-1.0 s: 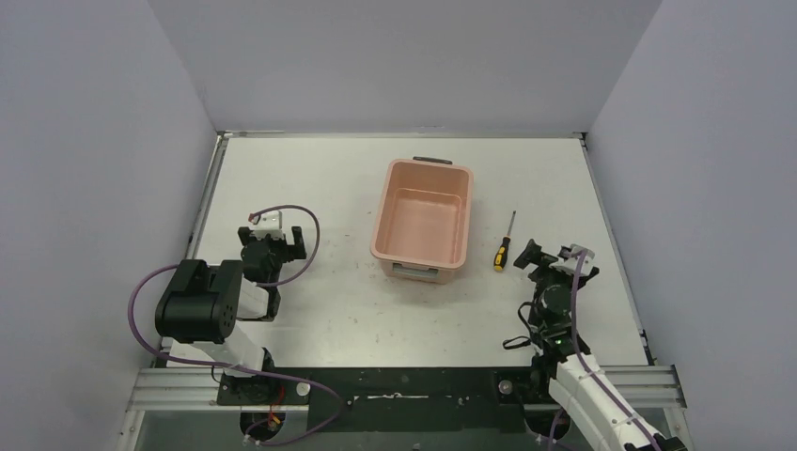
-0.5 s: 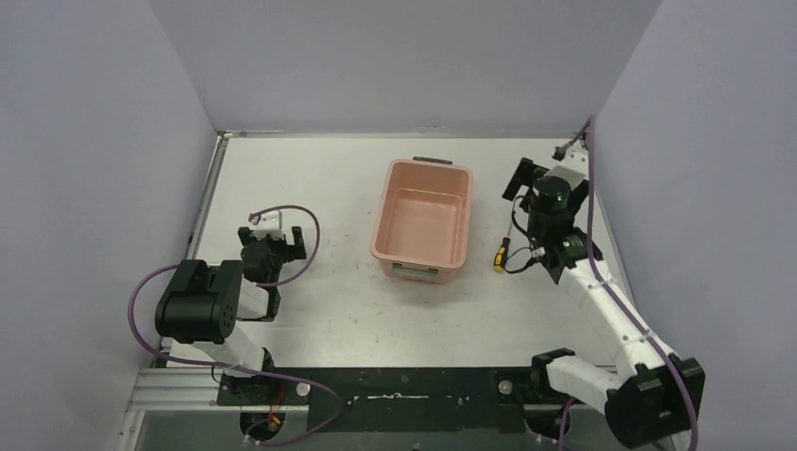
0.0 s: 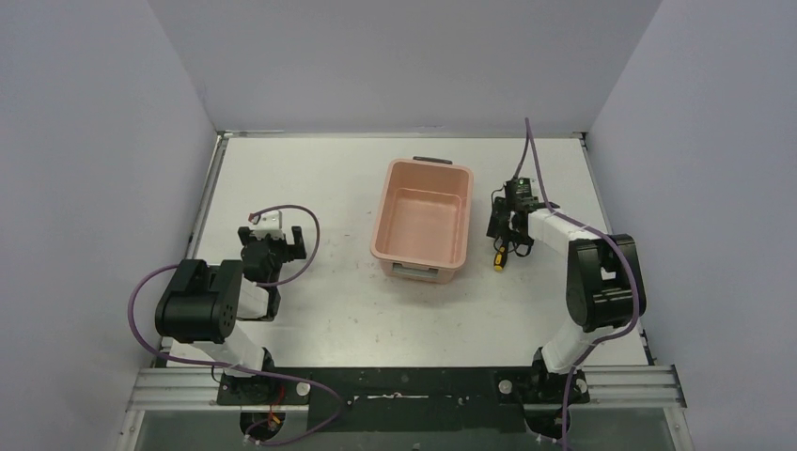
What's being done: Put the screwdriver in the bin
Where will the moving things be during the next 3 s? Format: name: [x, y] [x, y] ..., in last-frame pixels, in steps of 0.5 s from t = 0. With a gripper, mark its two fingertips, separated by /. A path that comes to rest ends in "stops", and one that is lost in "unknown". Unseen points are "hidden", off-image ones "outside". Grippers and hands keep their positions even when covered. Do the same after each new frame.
yellow and black screwdriver: [504, 242] [504, 244] [468, 181] [425, 201] [423, 237] stops
right gripper: [491, 234]/[526, 240] [499, 242]/[509, 243] [463, 189]/[475, 191] [420, 210]/[431, 210] [416, 241]/[431, 240] [405, 232]/[453, 230] [447, 203]/[508, 207]

